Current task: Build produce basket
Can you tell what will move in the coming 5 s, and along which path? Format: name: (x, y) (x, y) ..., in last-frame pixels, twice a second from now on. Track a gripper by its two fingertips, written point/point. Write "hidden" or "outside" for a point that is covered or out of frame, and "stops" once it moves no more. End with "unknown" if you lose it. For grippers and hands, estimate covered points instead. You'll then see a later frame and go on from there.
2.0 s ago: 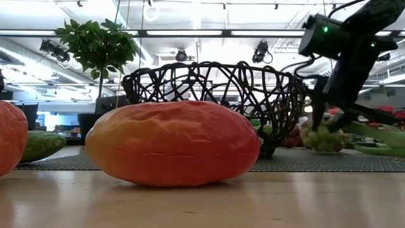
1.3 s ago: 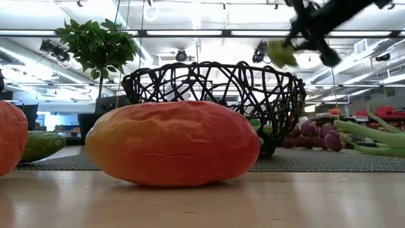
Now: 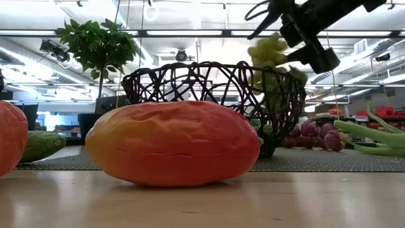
green grape bunch: (268, 71) (255, 95) (244, 115) stops
robot's left gripper: outside outside outside (156, 5)/outside (166, 1)/outside outside outside (170, 0)/outside (168, 2)/outside (167, 4)/outside (166, 6)/outside
robot's right gripper: (250, 40)/(267, 67) (241, 36)/(255, 63) (239, 58)/(251, 77) (243, 63)/(256, 79) (250, 87)/(264, 96) (239, 102)/(254, 114) (249, 107)/(266, 115) (249, 102)/(267, 109) (241, 98)/(260, 108) (240, 105)/(265, 117) (239, 115)/(265, 130)

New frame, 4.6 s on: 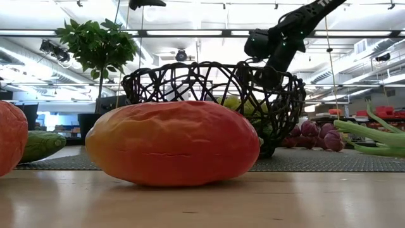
black wire basket: (214, 110) (213, 110) (213, 110) (213, 110) (213, 110) (213, 110) (211, 110) (211, 110) (211, 110) (219, 108) (227, 106)
robot's left gripper: (167, 4)/outside (165, 8)/outside (162, 12)/outside (160, 15)/outside (160, 14)/outside (148, 26)/(161, 4) (119, 40)/(136, 22) (122, 39)/(139, 20) (129, 37)/(145, 17) (122, 37)/(139, 16) (118, 32)/(135, 8)
robot's right gripper: (239, 106)/(265, 119) (238, 116)/(263, 131) (225, 127)/(249, 145) (226, 128)/(247, 144) (217, 86)/(232, 105) (228, 52)/(246, 77) (234, 55)/(254, 81) (314, 48)/(330, 72) (349, 71)/(352, 90) (368, 104)/(361, 119) (398, 128)/(385, 145)

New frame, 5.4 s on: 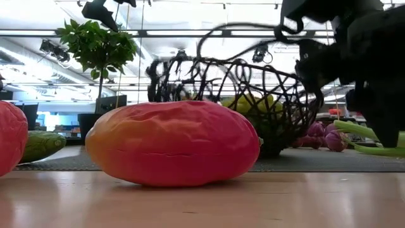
robot's left gripper: (117, 31)/(135, 7) (117, 31)/(135, 7) (118, 31)/(136, 7) (118, 31)/(136, 7) (118, 31)/(136, 7) (118, 31)/(136, 7) (117, 31)/(136, 7) (118, 31)/(136, 7) (109, 44)/(126, 33) (130, 84)/(141, 73) (142, 117)/(148, 113)
robot's right gripper: outside/(395, 146) (355, 77)/(362, 96) (395, 112)/outside (397, 133)/outside (393, 130)/outside (403, 142)/outside (404, 145)/outside outside (394, 93)/outside outside/(344, 34) outside/(333, 17)

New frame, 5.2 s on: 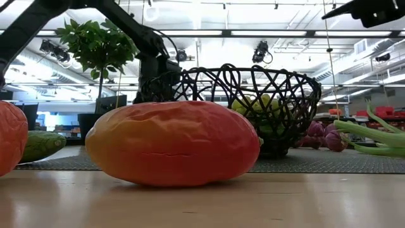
orange carrot: hidden hidden hidden (171, 92) (208, 35) (213, 44) hidden hidden hidden hidden hidden
robot's left gripper: (144, 125)/(151, 123) (150, 138)/(155, 137) (150, 138)/(151, 138) (165, 85)/(166, 84) (199, 35)/(200, 33) (203, 42)/(208, 35) (192, 52)/(202, 42) (180, 75)/(187, 66) (186, 99)/(190, 88) (192, 114)/(197, 108) (200, 125)/(209, 120)
robot's right gripper: outside/(324, 18) outside/(309, 26) outside/(305, 30) outside/(310, 21) outside/(303, 17) outside/(299, 7) outside/(299, 7) outside/(295, 12) outside/(295, 13) outside/(292, 18) outside/(292, 17)

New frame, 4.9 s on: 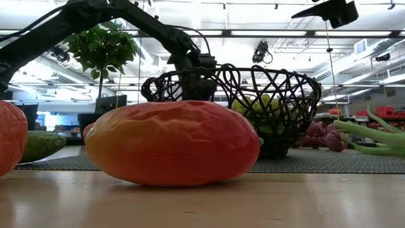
robot's left gripper: (198, 124)/(207, 119) (192, 139)/(202, 137) (194, 139)/(204, 137) (197, 139)/(200, 138) (205, 124)/(205, 123) (209, 95)/(209, 95) (205, 110)/(212, 106) (209, 134)/(219, 130) (207, 135)/(215, 133) (210, 128)/(221, 125) (214, 139)/(227, 135)
robot's right gripper: outside/(292, 17) outside/(294, 15) outside/(294, 14) outside/(294, 14) outside/(294, 14) outside/(294, 15) outside/(294, 14) outside/(295, 14) outside/(296, 12) outside/(295, 13) outside/(295, 8)

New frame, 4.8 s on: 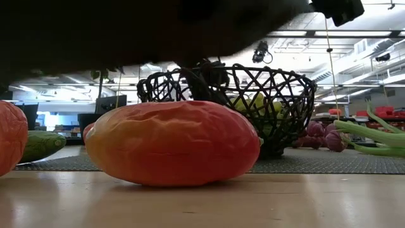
robot's left gripper: (214, 137)/(225, 133) (210, 138)/(223, 136) (210, 143)/(222, 142) (215, 142)/(220, 142) (213, 115)/(216, 115) (208, 65)/(210, 61) (206, 52)/(209, 46) (200, 50)/(211, 35) outside outside outside
robot's right gripper: outside/(296, 11) outside/(294, 5) outside/(295, 4) outside/(295, 4) outside/(294, 5) outside/(289, 9) outside/(284, 5) outside (359, 7)/(380, 44) outside outside

